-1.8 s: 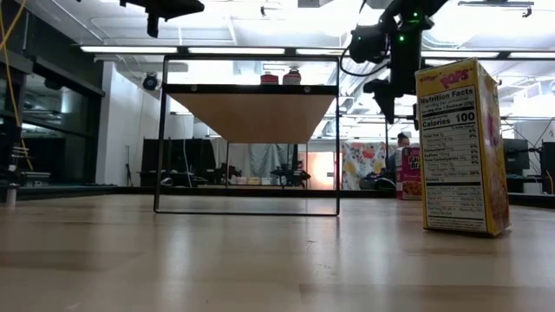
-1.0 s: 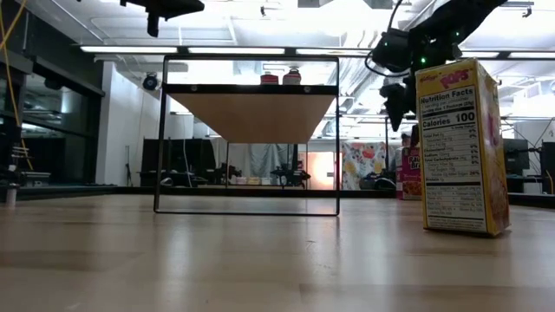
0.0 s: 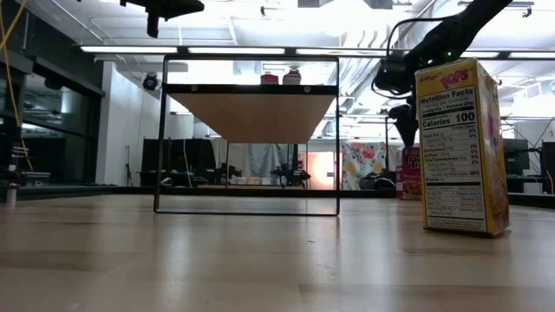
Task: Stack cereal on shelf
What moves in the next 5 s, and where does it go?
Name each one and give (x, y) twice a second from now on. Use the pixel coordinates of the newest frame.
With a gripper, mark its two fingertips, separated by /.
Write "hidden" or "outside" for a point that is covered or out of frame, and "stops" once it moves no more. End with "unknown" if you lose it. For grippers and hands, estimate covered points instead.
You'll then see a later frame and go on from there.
purple Raisin Bran cereal box: (415, 172) (416, 173) (416, 173) (414, 166) (384, 133) (343, 37) (315, 57) (297, 75) (295, 80) (293, 85) (291, 86)
robot's right gripper: (409, 149)/(424, 162) (411, 150)/(425, 160) (412, 152)/(421, 158) (410, 142)/(417, 147) (381, 108)/(389, 114) (347, 11)/(352, 23) (305, 29)/(314, 37) (291, 55)/(301, 62) (292, 61)/(302, 67) (287, 64)/(301, 74) (285, 62)/(301, 73)

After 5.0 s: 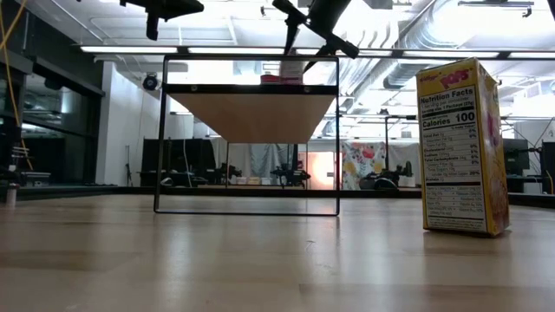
robot's right gripper: (285, 62)/(301, 73) (289, 53)/(306, 64) (316, 32)/(332, 41) outside/(420, 12) outside outside outside outside outside outside outside

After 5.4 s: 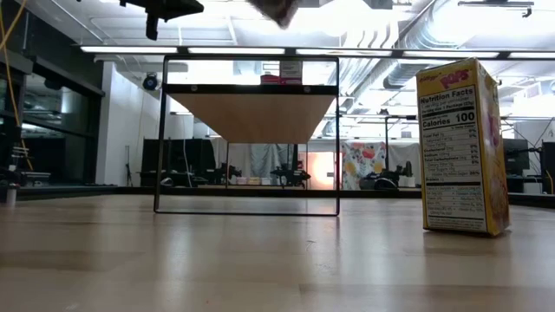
purple Raisin Bran cereal box: (277, 2) (286, 37) (288, 59) (282, 62) (279, 65) stops
robot's left gripper: (203, 9)/(203, 9) (203, 9)/(203, 9) (203, 9)/(203, 9) (203, 9)/(203, 9) (203, 9)/(203, 9) (203, 9)/(203, 9) (203, 15)/(203, 15) (212, 6)/outside (238, 32)/(239, 12) (262, 69)/(256, 57) (275, 76)/(266, 61)
robot's right gripper: outside (302, 33)/(304, 42) (290, 49)/(295, 57) (280, 46)/(286, 55) (271, 41)/(281, 54) (269, 28)/(278, 43) (323, 15)/(326, 28) (379, 20)/(389, 45) (381, 16)/(391, 44) (379, 18)/(391, 45) (376, 26)/(388, 52)

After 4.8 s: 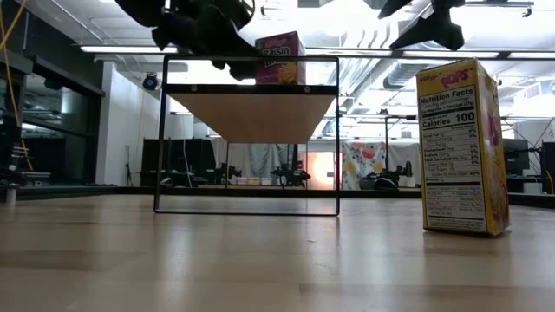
purple Raisin Bran cereal box: (280, 67) (274, 58) (268, 49) (242, 44) (249, 71) (254, 80) (253, 83) (255, 86) stops
robot's left gripper: (273, 76)/(265, 62) (280, 66)/(269, 51) (275, 58)/(272, 51) (228, 38)/(230, 31) (241, 73)/(249, 68) (249, 77)/(258, 72) (247, 77)/(258, 73) (247, 80)/(263, 73) (248, 50)/(262, 39) (217, 62)/(218, 61) (235, 82)/(235, 82)
robot's right gripper: (378, 21)/(390, 47) (373, 33)/(386, 58) (373, 33)/(386, 58) (373, 34)/(386, 58) stops

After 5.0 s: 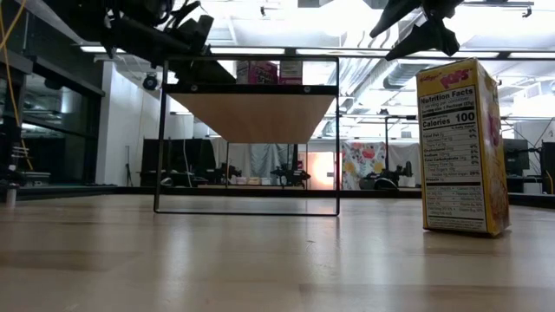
robot's left gripper: (235, 82)/(235, 82) (243, 85)/(243, 85) (246, 74)/(246, 74) (229, 48)/(229, 48) outside outside outside outside outside stops
robot's right gripper: (371, 37)/(385, 59) (371, 37)/(385, 59) (371, 38)/(385, 59) (371, 38)/(385, 59) (370, 37)/(386, 60) (363, 26)/(378, 51) outside outside (466, 39)/(409, 65) (464, 31)/(408, 61) (452, 35)/(389, 71)

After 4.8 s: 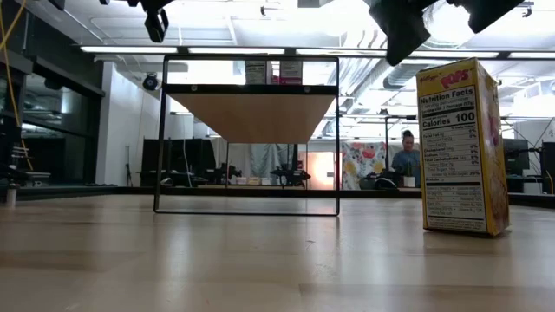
yellow Corn Pops cereal box: (461, 147) (461, 147) (461, 147) (462, 147) (464, 147) (356, 50) (307, 13) (310, 29) (309, 42) (308, 53) (307, 57)
robot's right gripper: (473, 32)/(396, 65) (452, 37)/(390, 73) (508, 70)/(411, 94) (520, 139)/(416, 144) (490, 140)/(433, 142) outside outside (310, 27)/(323, 39) (305, 34)/(320, 45) stops

